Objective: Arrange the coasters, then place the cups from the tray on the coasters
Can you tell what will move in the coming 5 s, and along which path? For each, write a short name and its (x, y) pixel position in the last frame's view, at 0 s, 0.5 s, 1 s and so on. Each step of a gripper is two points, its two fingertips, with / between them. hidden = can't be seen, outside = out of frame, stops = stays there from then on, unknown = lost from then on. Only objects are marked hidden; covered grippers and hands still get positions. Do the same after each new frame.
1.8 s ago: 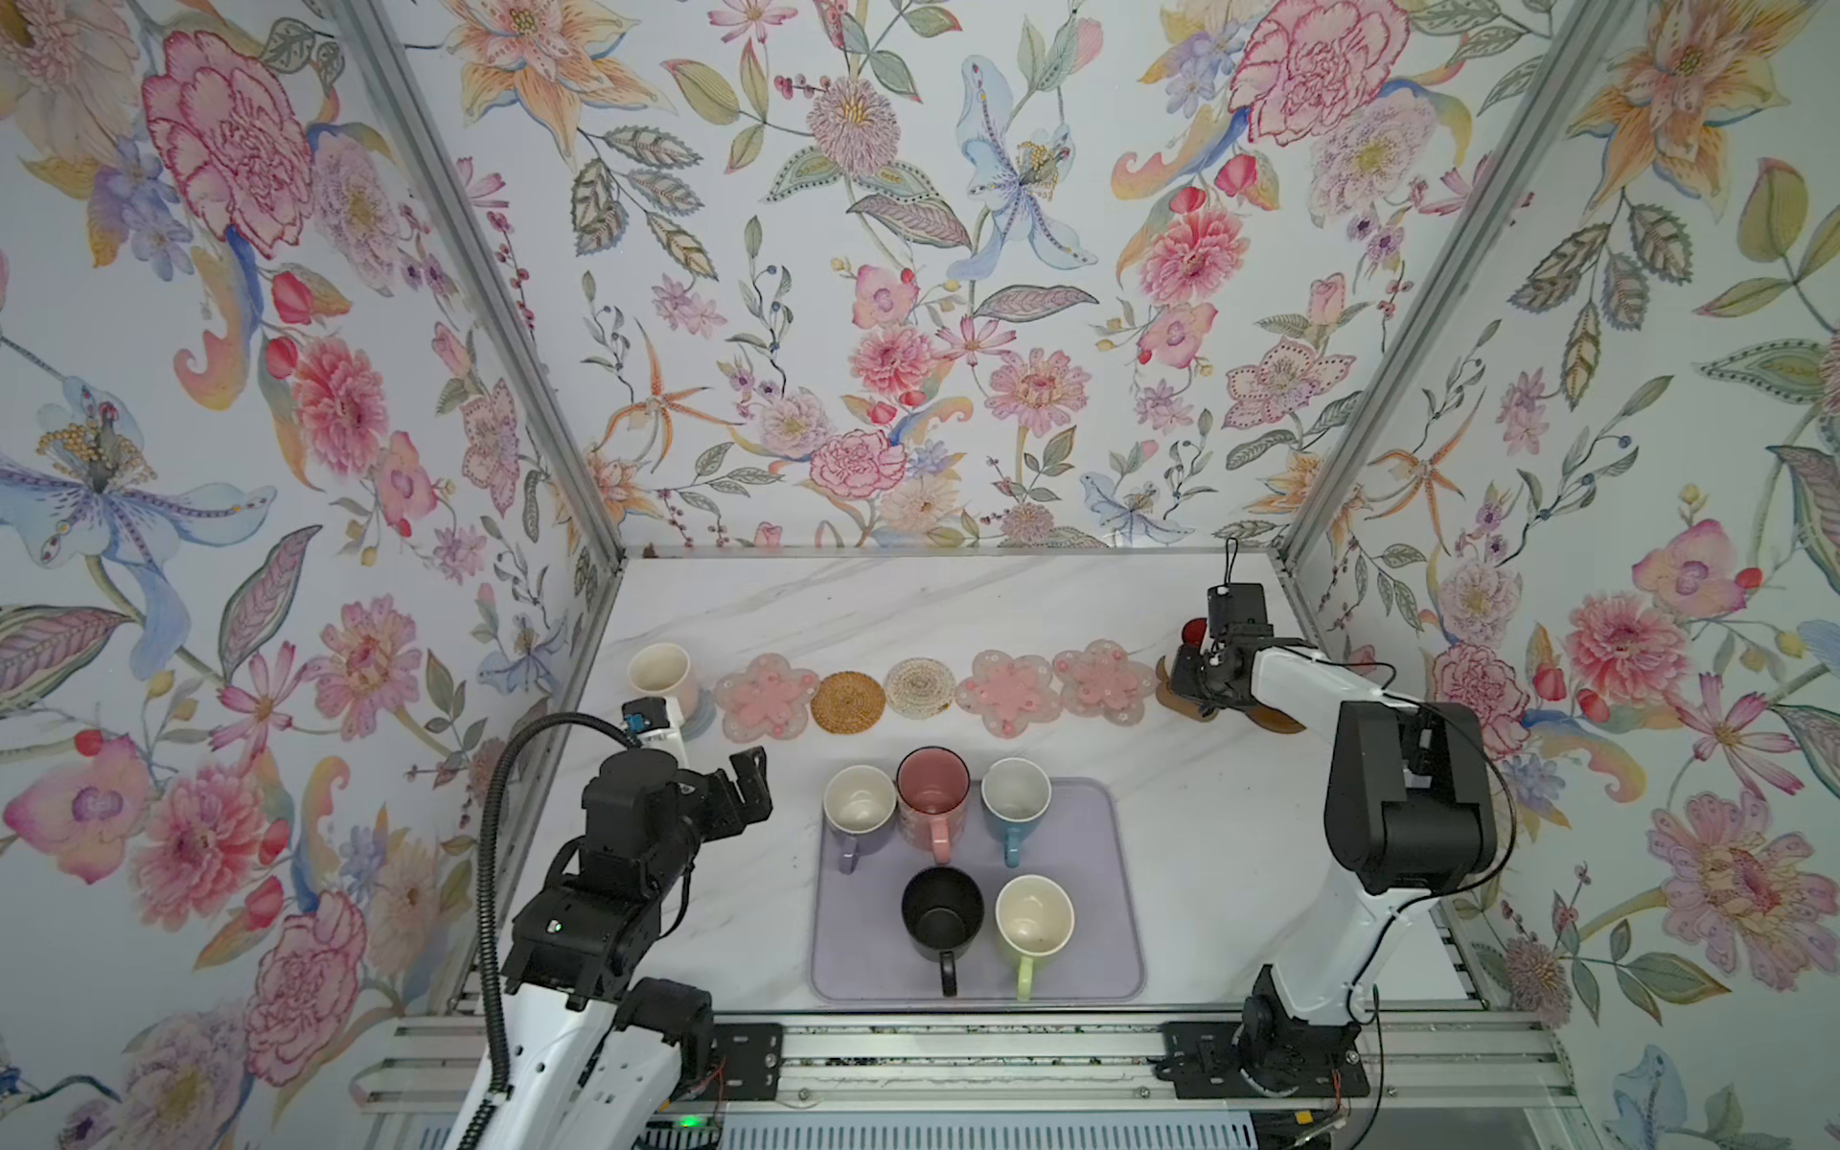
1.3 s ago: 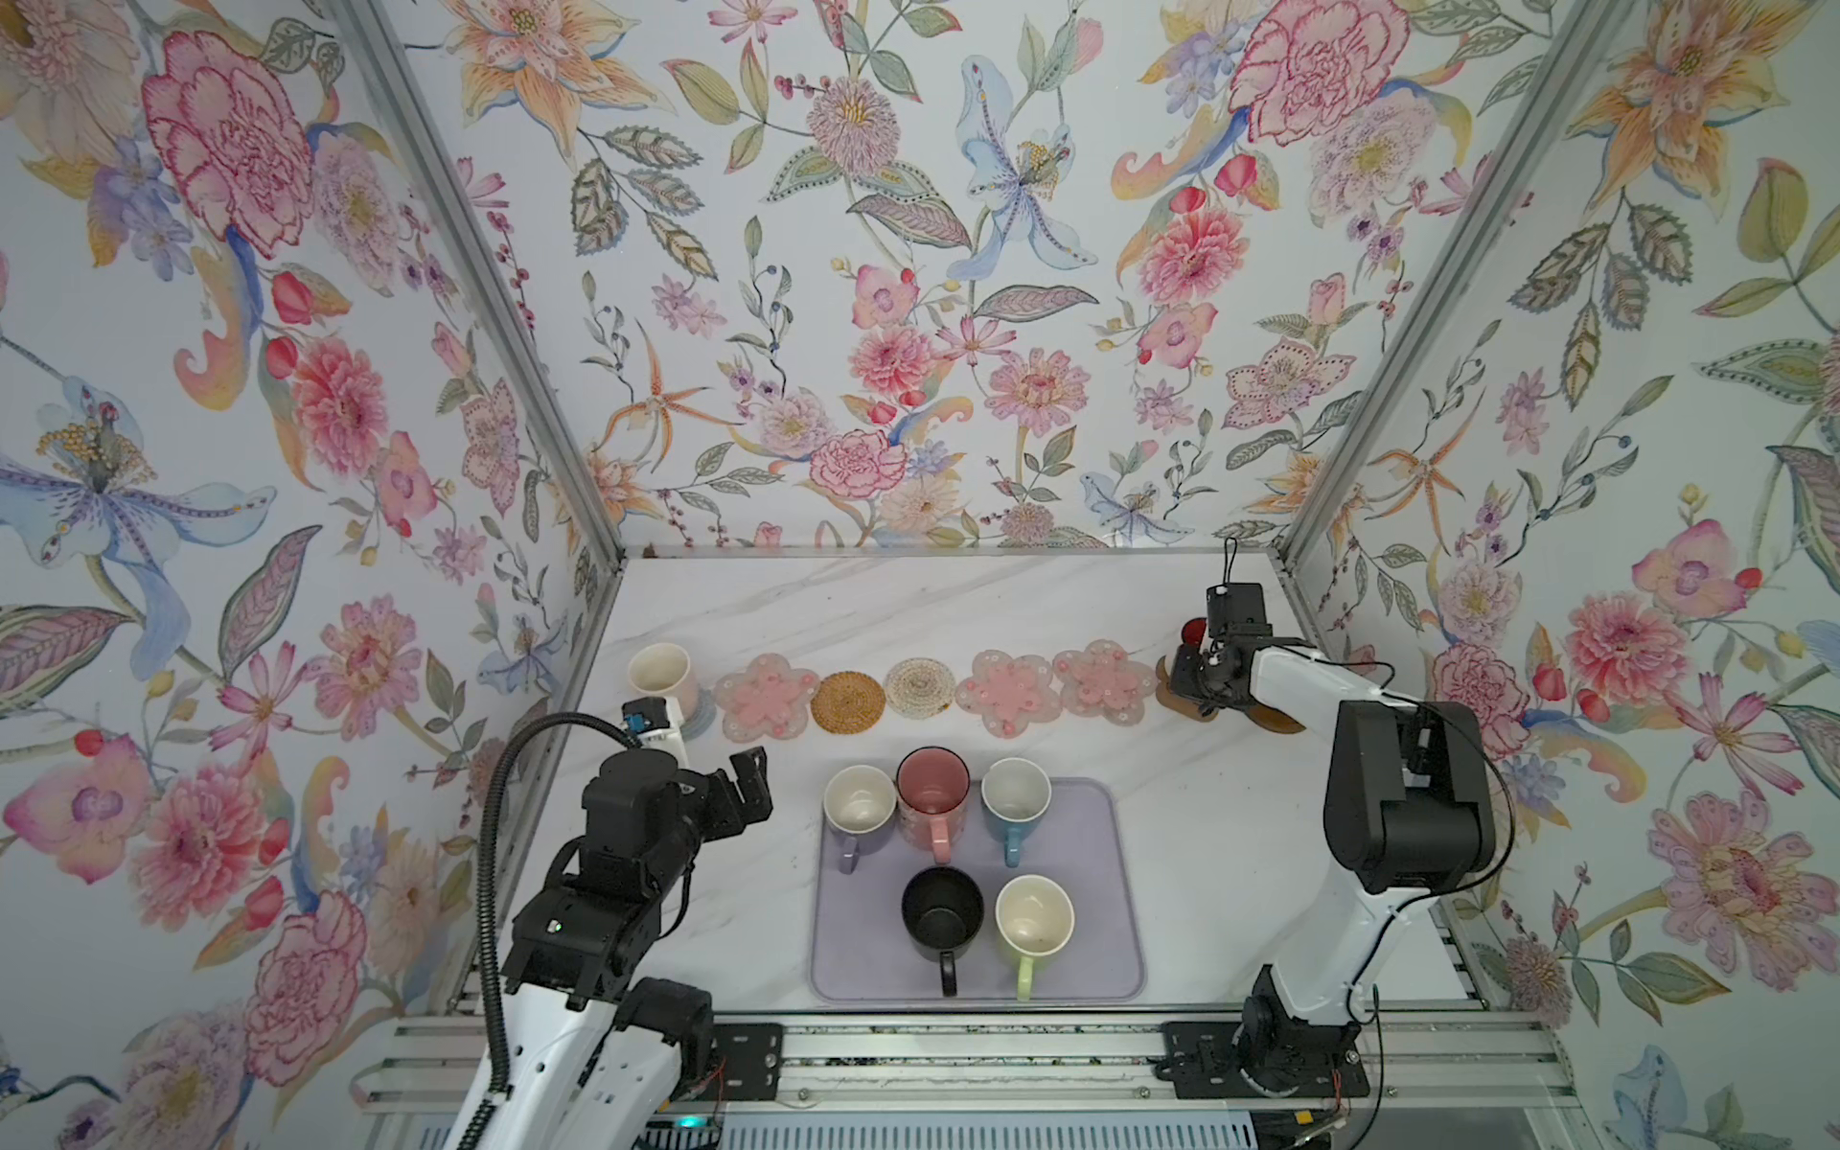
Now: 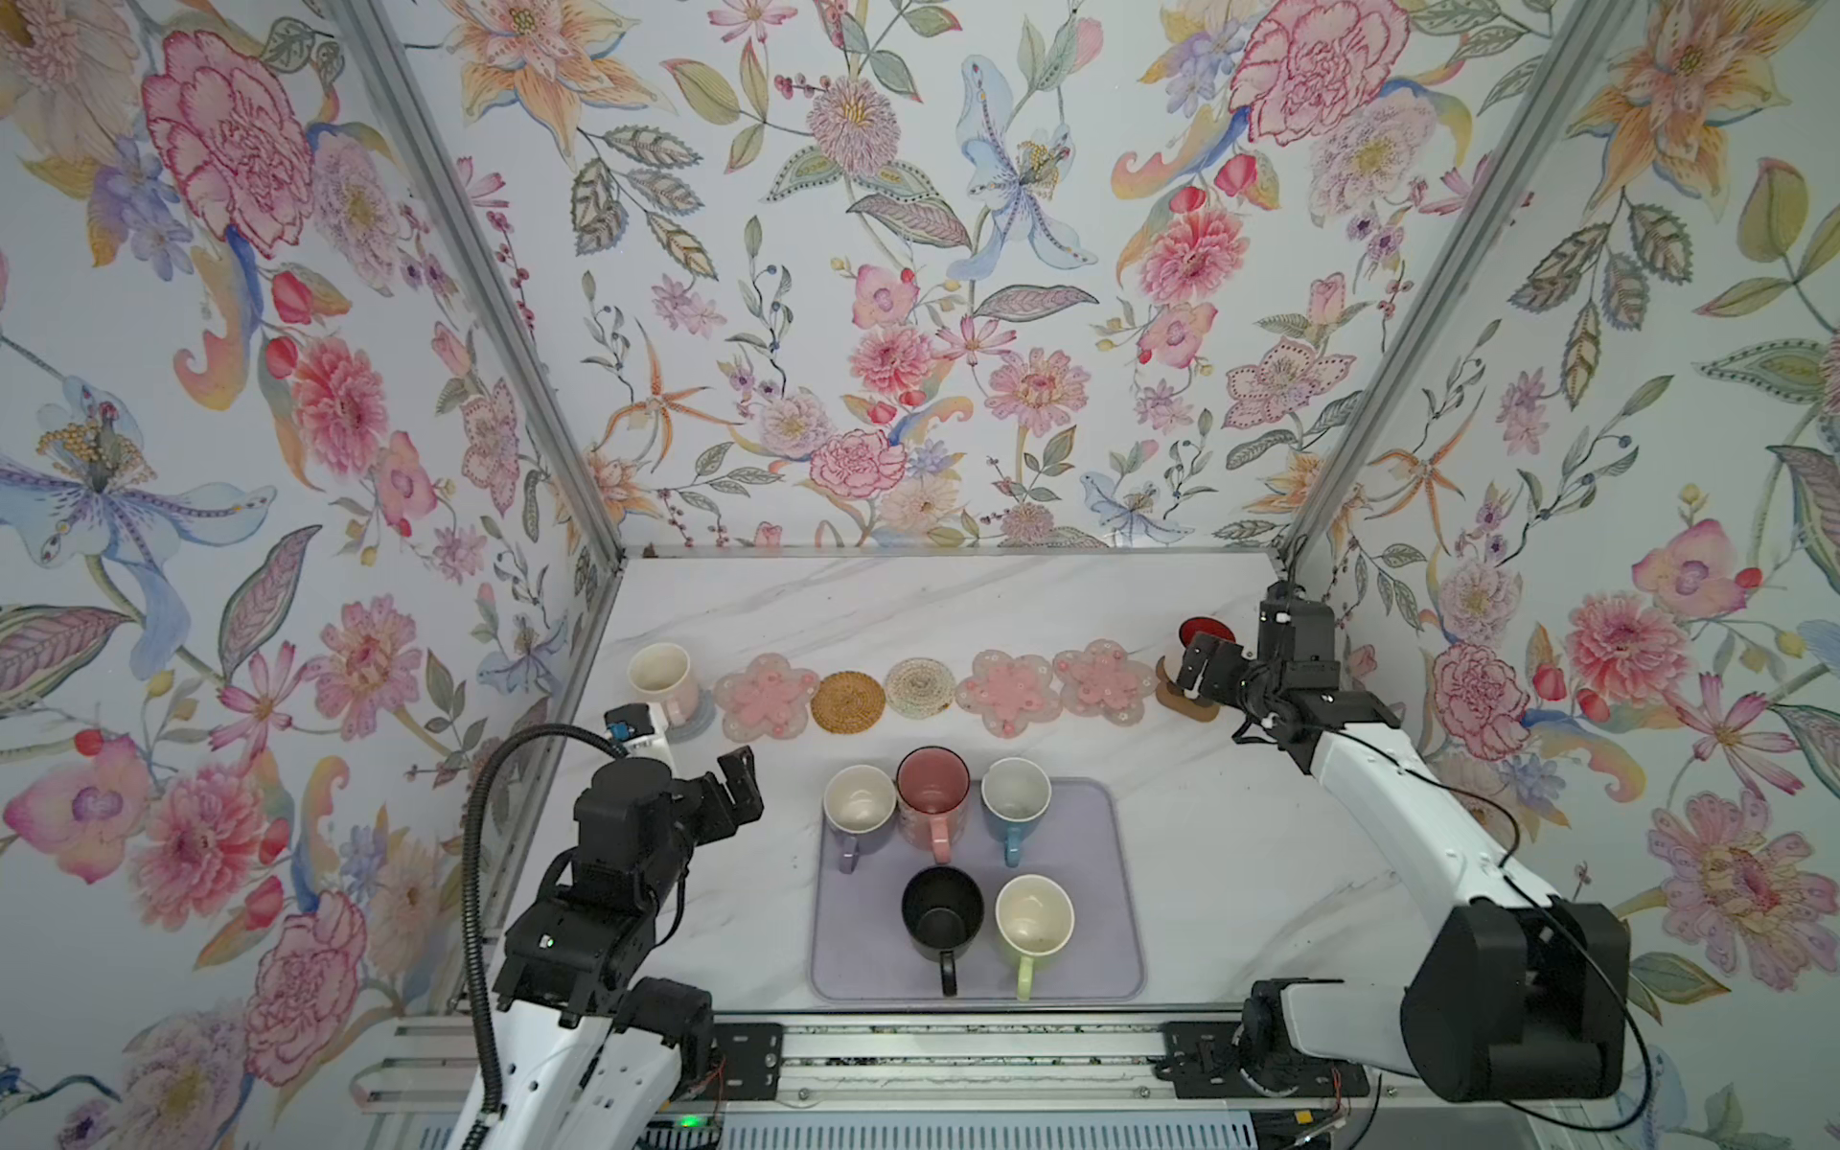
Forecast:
lavender mug: (860, 811) (860, 811) (860, 811) (860, 811) (860, 811) (860, 811) (860, 811) (860, 811) (852, 808) (831, 791) (804, 747)
left gripper: (710, 768)/(747, 747) (693, 776)/(730, 747) (732, 783)/(774, 766) (791, 817)/(833, 808) (827, 851)/(866, 845) (834, 865)/(871, 862) (835, 863)/(867, 863) (839, 857)/(858, 857) (835, 855)/(849, 855) (816, 840)/(830, 840) (792, 793)/(806, 793)
right gripper: (1182, 678)/(1213, 684) (1196, 716)/(1228, 733) (1196, 745)/(1225, 762) stops

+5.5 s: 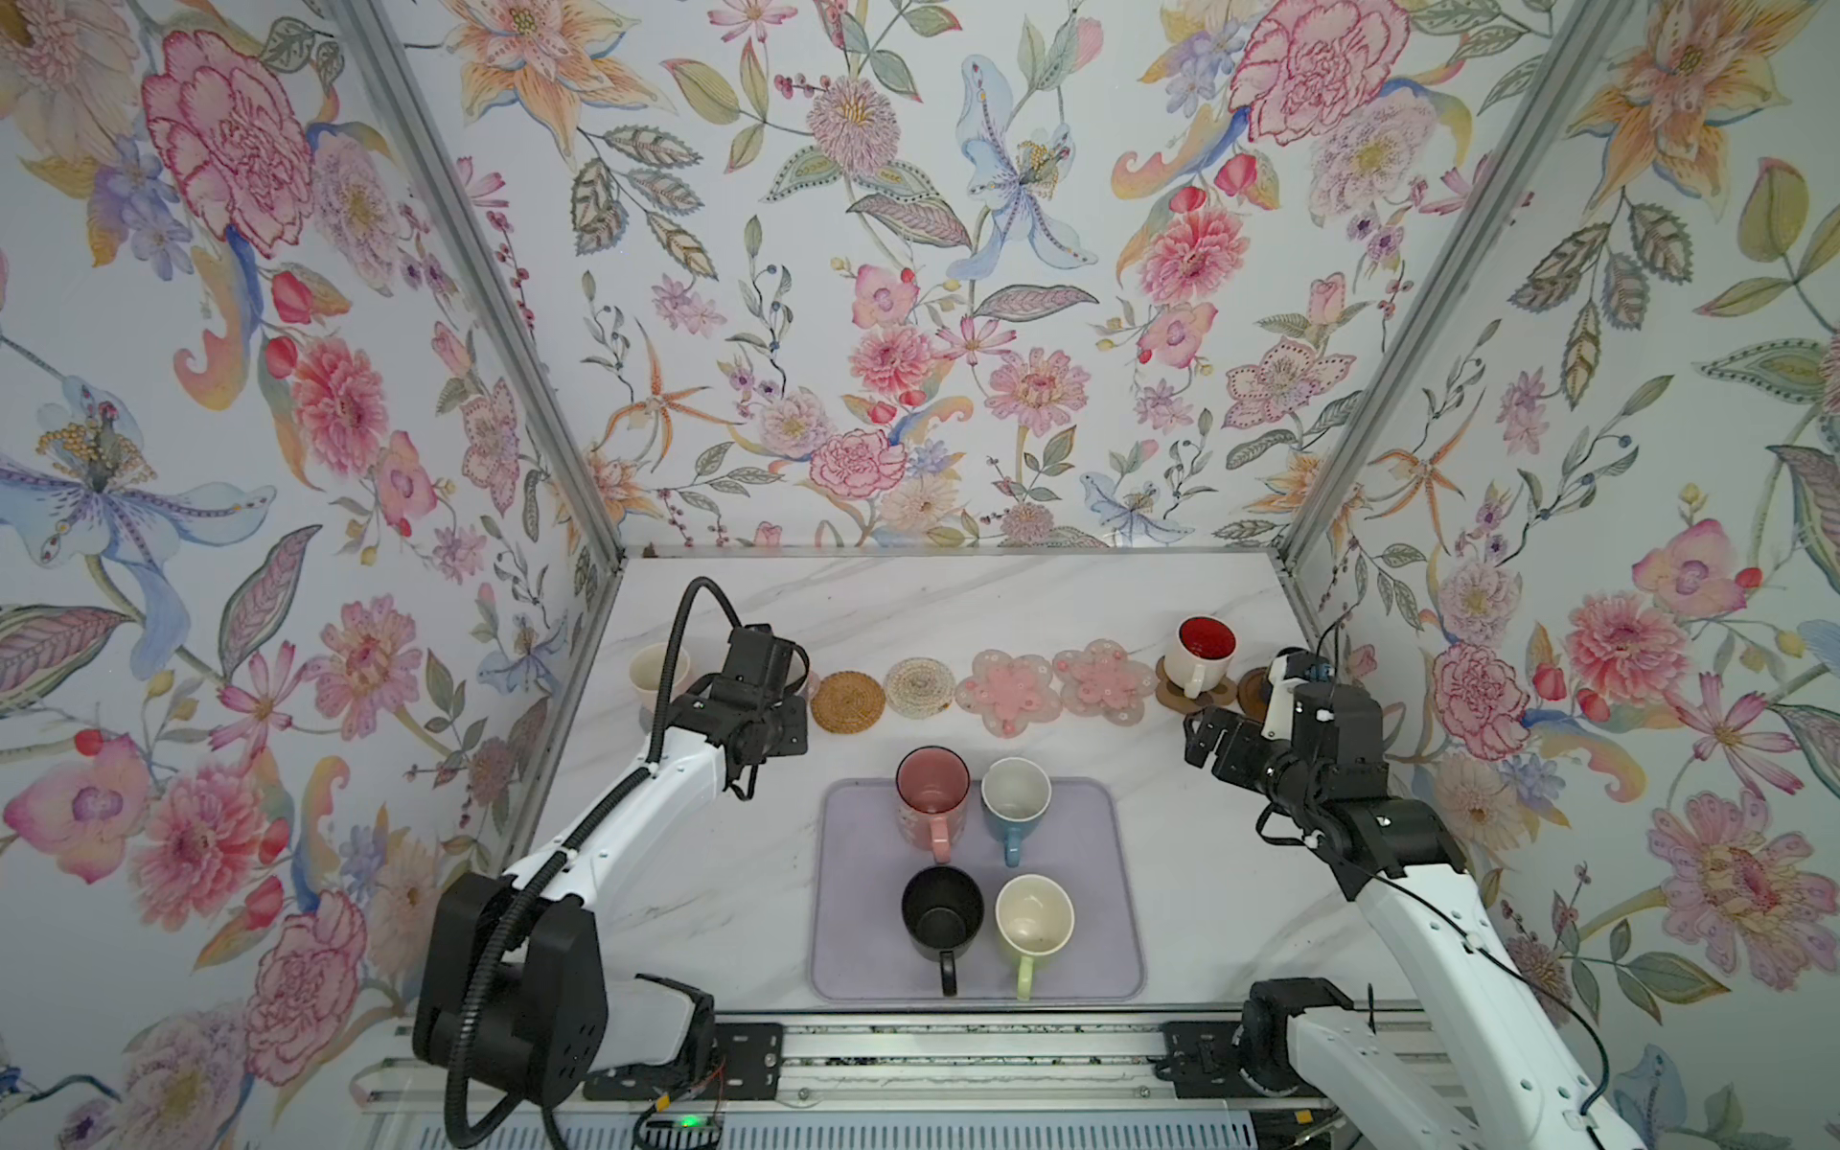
left gripper: (765, 722)/(779, 722) (759, 707)/(773, 707) (756, 707)/(771, 707) (754, 707)/(768, 707) (753, 709)/(768, 709) (753, 710)/(768, 710) (752, 701)/(779, 699) (744, 686)/(787, 678) (730, 722)/(771, 709) (732, 762)/(772, 747) (733, 768)/(773, 753)
right gripper: (1190, 750)/(1219, 770) (1190, 750)/(1219, 770) (1192, 752)/(1220, 770) (1193, 753)/(1222, 770) (1193, 753)/(1222, 770) (1193, 753)/(1222, 770) (1192, 753)/(1221, 770) (1189, 753)/(1218, 770) (1181, 750)/(1211, 766) (1149, 785)/(1186, 802) (1102, 854)/(1146, 873)

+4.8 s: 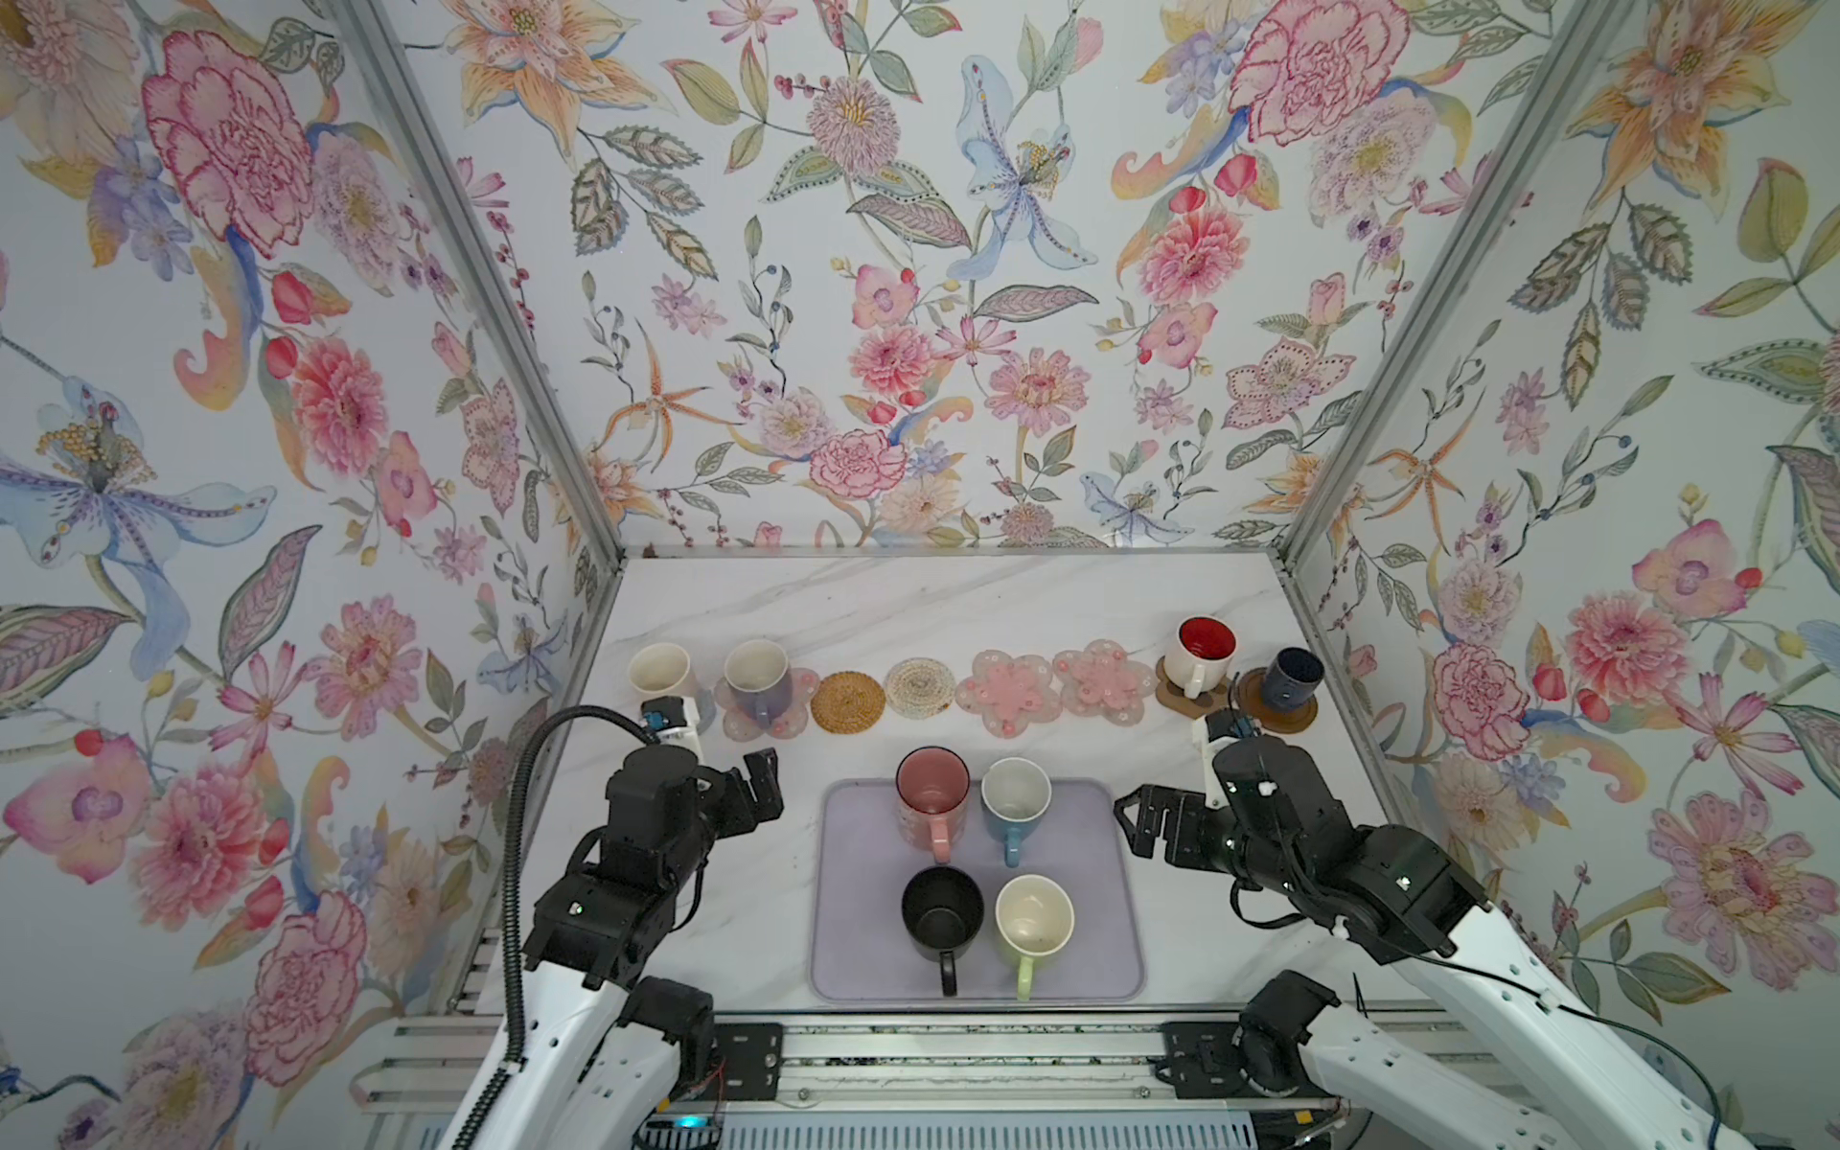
light green mug: (1032, 923) (1032, 923) (1032, 923) (1032, 923) (1041, 914) (1044, 911) (1044, 908) (1052, 908) (1108, 864) (1155, 786) (1151, 701)
right gripper: (1121, 822)/(1164, 842) (1072, 903)/(1118, 920) (1024, 969)/(1061, 977) (1012, 977)/(1046, 980) (1032, 972)/(1049, 975) (1029, 975)/(1044, 977) (1026, 969)/(1041, 972) (1035, 969)/(1049, 972) (1100, 919)/(1114, 921) (1152, 838)/(1167, 841) (1148, 742)/(1163, 745)

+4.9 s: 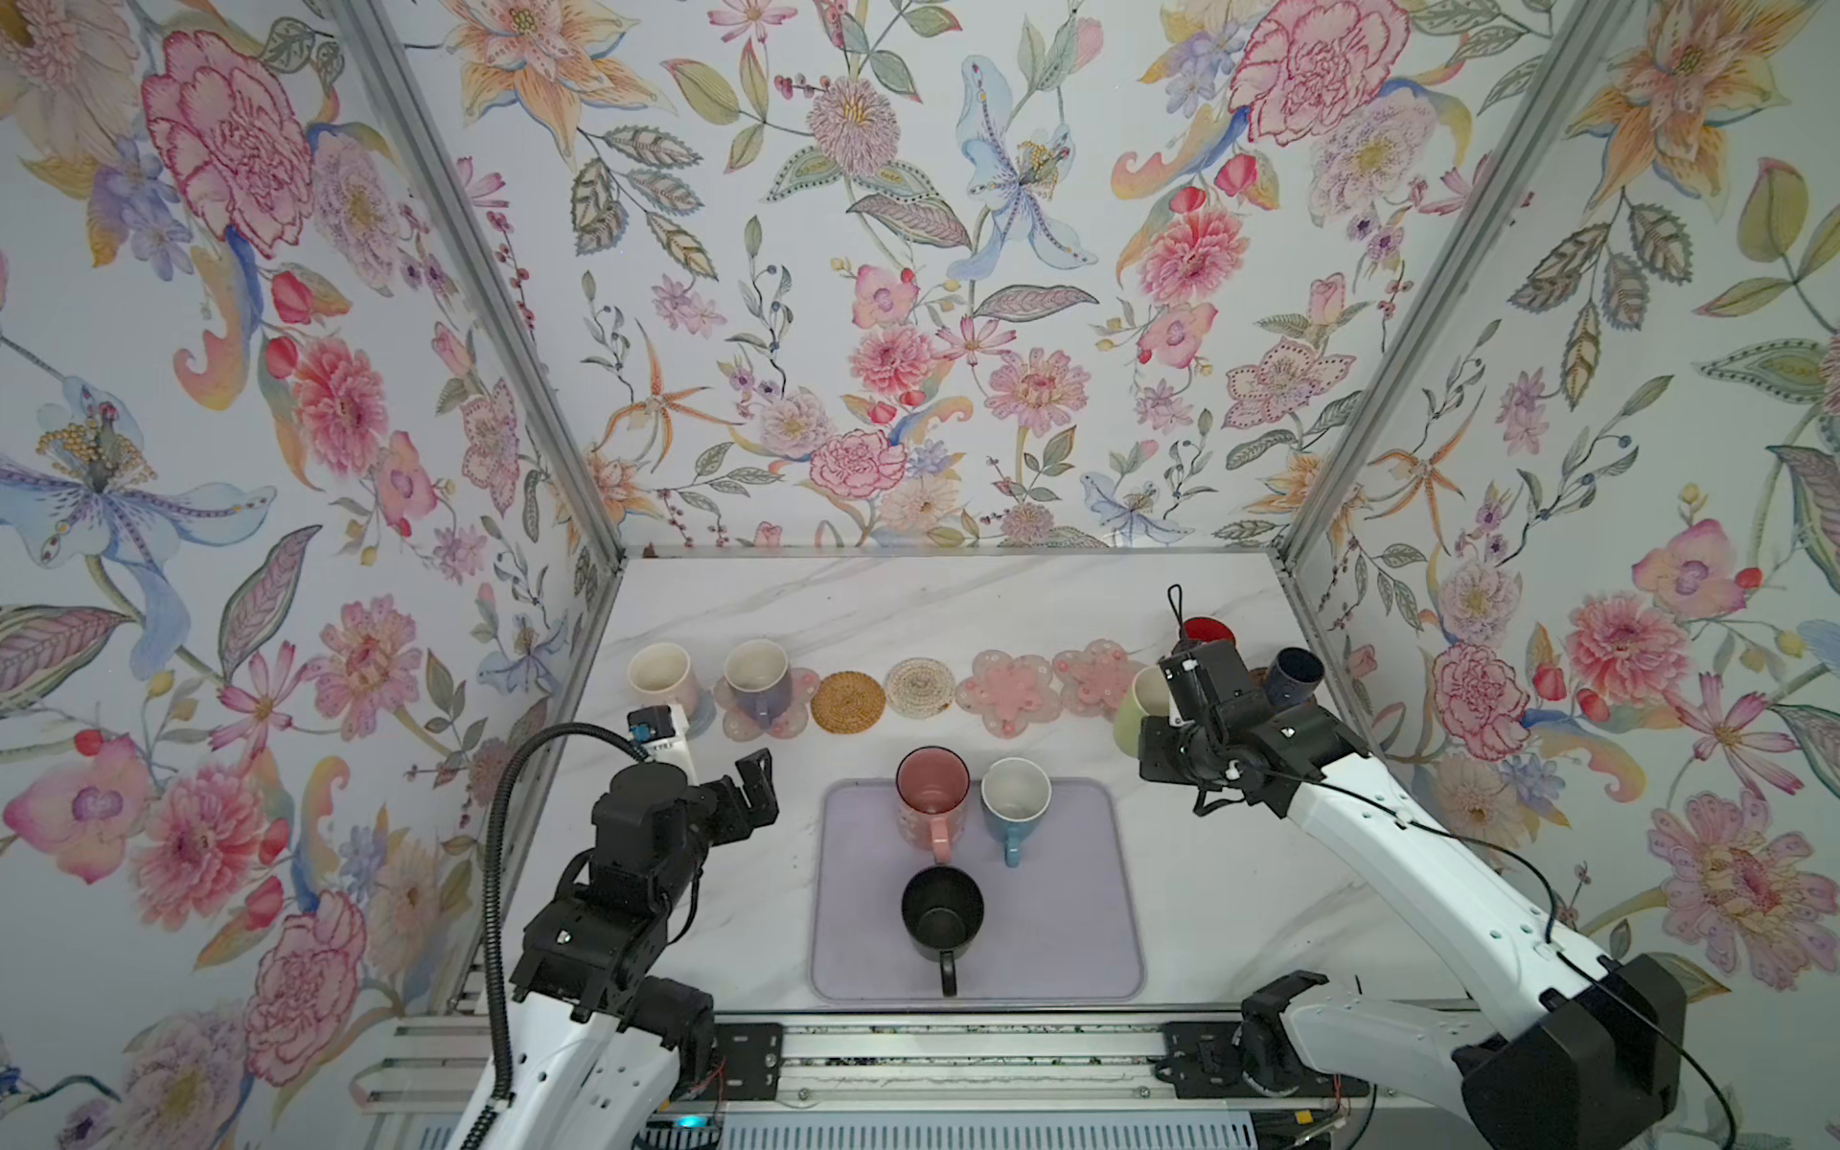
light green mug: (1153, 710) (1144, 667) (1136, 660) (1129, 654) stops
left gripper: (727, 768)/(768, 750) (727, 768)/(768, 750) (727, 768)/(768, 750) (727, 768)/(768, 750) (727, 768)/(768, 750) (727, 768)/(768, 750) (727, 768)/(768, 750) (726, 768)/(766, 750) (722, 770)/(762, 750) (699, 779)/(736, 747) (779, 840)/(817, 813)
right gripper: (1150, 753)/(1164, 756) (1141, 699)/(1156, 701) (1132, 689)/(1147, 692) (1123, 680)/(1137, 683) (1120, 682)/(1134, 685) (1118, 684)/(1133, 687) (1113, 683)/(1133, 685) (1110, 669)/(1140, 676) (1124, 687)/(1156, 699) (1156, 722)/(1187, 736) (1155, 724)/(1186, 738)

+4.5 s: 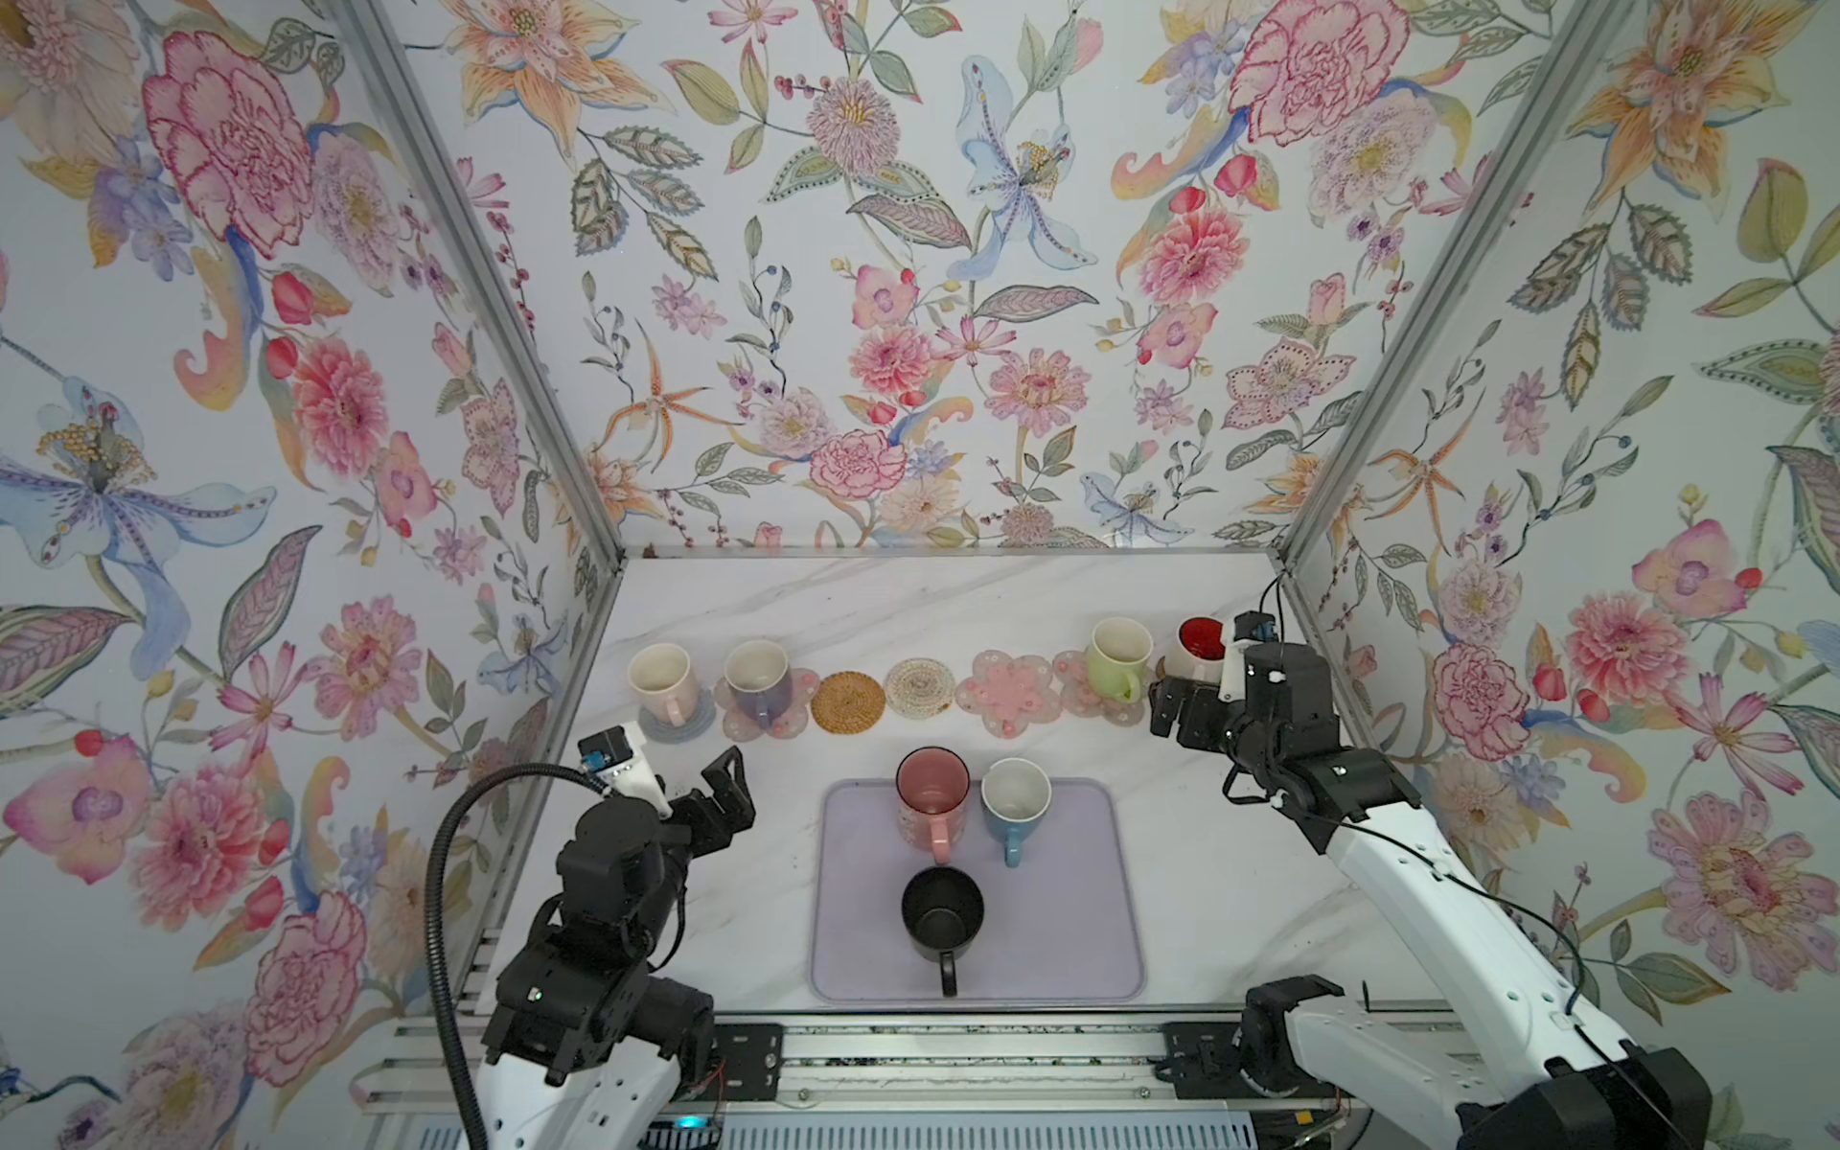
black mug: (943, 914) (943, 914) (943, 914) (943, 914) (943, 914) (943, 914) (943, 914) (945, 912) (946, 911) (926, 906) (839, 854)
left gripper: (699, 779)/(736, 747) (779, 840)/(817, 813) (860, 901)/(897, 878) (917, 960)/(956, 946) (930, 995)/(973, 991) (933, 991)/(973, 991) (936, 980)/(968, 980) (944, 975)/(961, 975) (946, 975)/(960, 975) (923, 969)/(937, 969) (837, 917)/(851, 917)

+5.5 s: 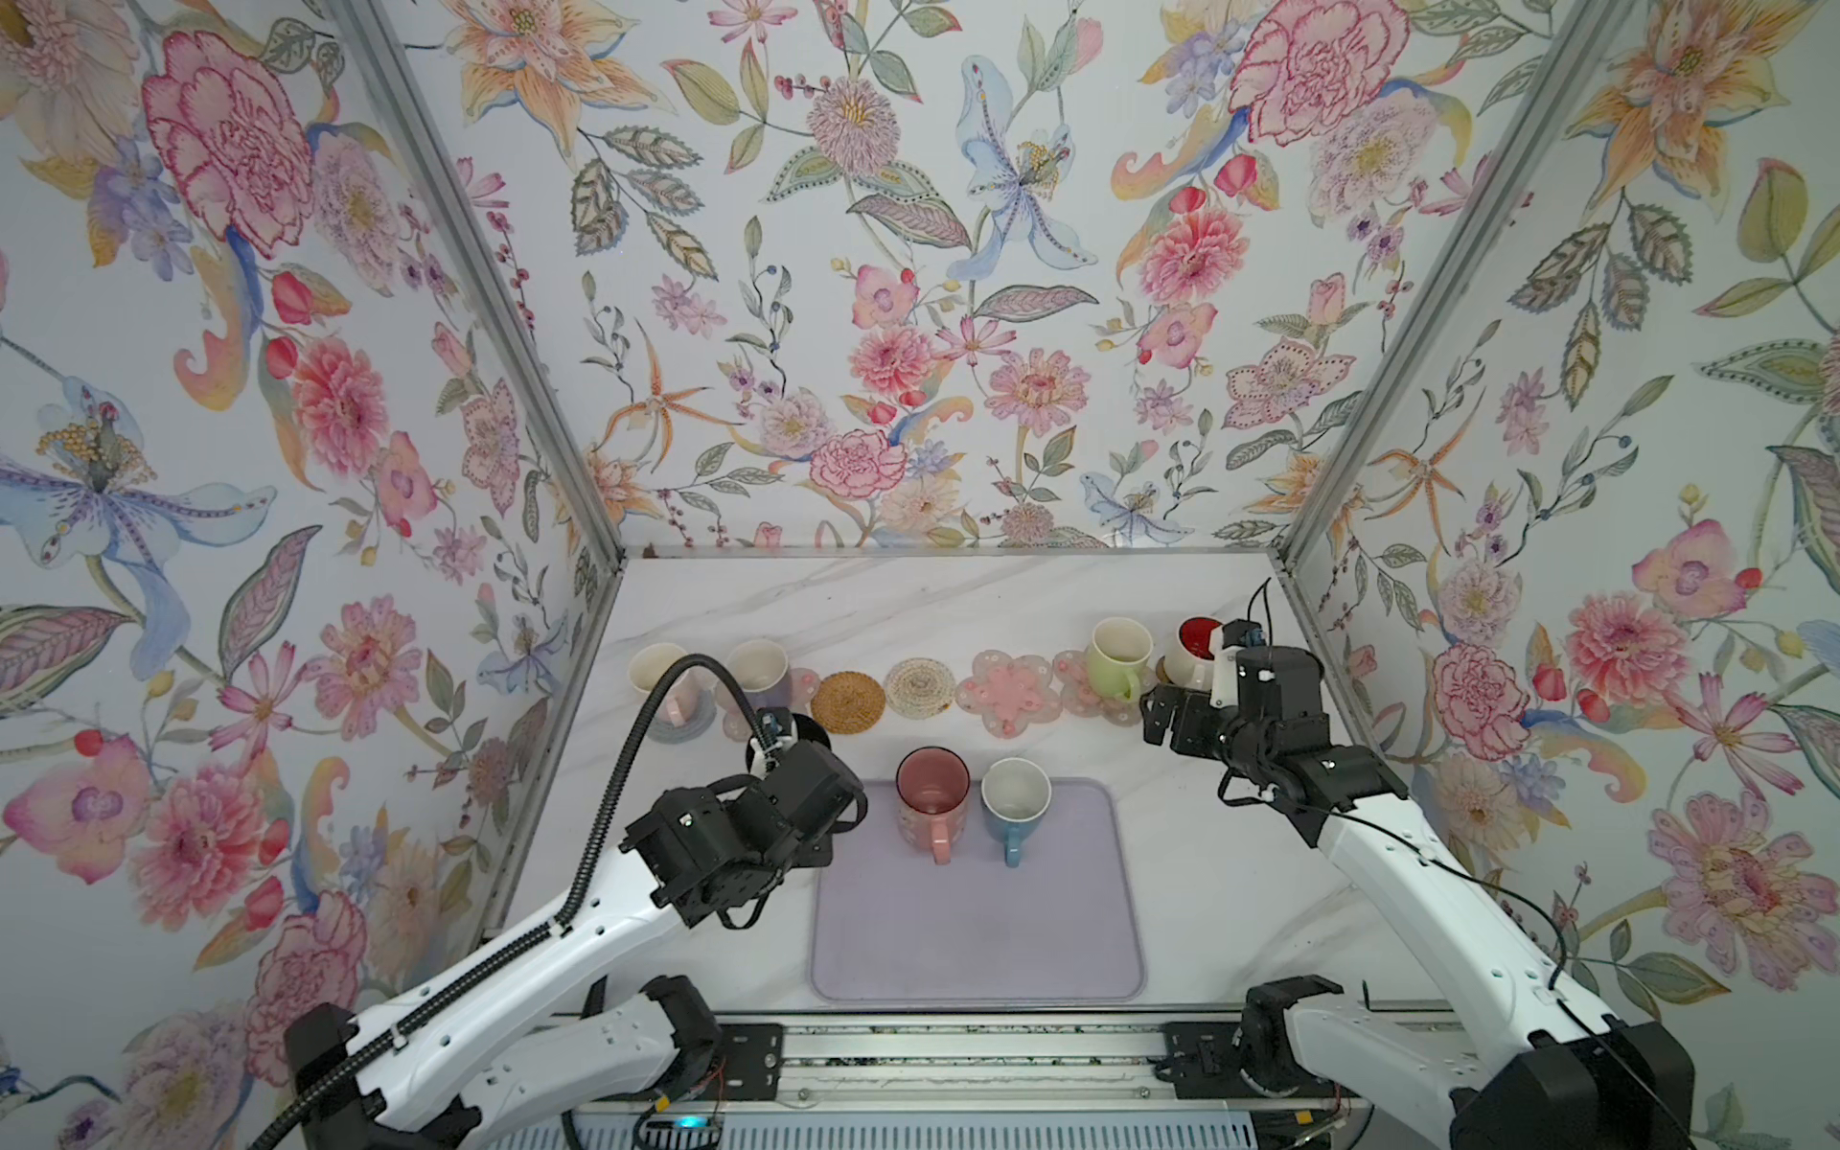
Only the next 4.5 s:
black mug: (796, 762) (824, 706) (845, 660) stops
left gripper: (788, 819)/(802, 819) (813, 755)/(828, 755) (834, 703)/(848, 703) stops

